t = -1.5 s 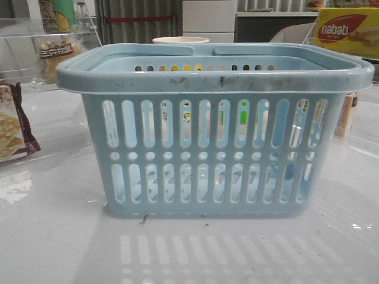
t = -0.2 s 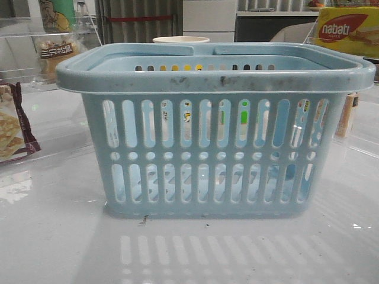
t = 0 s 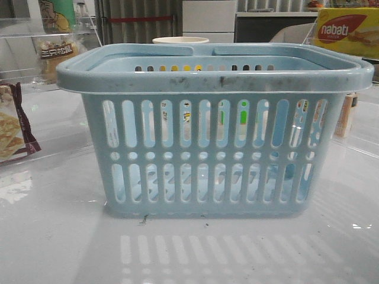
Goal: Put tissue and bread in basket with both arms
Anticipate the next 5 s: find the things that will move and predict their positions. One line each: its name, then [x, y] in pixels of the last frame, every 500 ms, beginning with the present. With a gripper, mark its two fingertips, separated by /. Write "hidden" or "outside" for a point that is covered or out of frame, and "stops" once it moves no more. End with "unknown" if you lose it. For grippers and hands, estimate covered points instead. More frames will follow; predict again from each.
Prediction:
black tissue pack: hidden hidden hidden hidden hidden hidden hidden [248, 22] [243, 147] [252, 169] [253, 170]

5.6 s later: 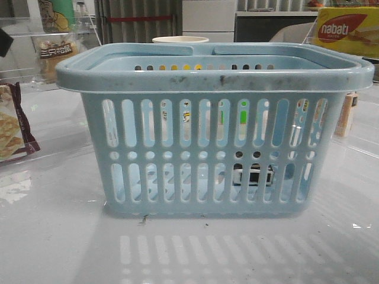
bread in clear wrapper: [58, 59] [58, 59] [58, 59] [54, 47] [89, 17] [143, 62] [182, 130] [182, 137] [182, 145] [182, 149] [182, 149]
left gripper: [4, 56]/[13, 40] [27, 31]/[48, 38] [45, 46]/[61, 48] [49, 44]/[65, 36] outside outside [166, 46]/[201, 54] outside outside outside outside

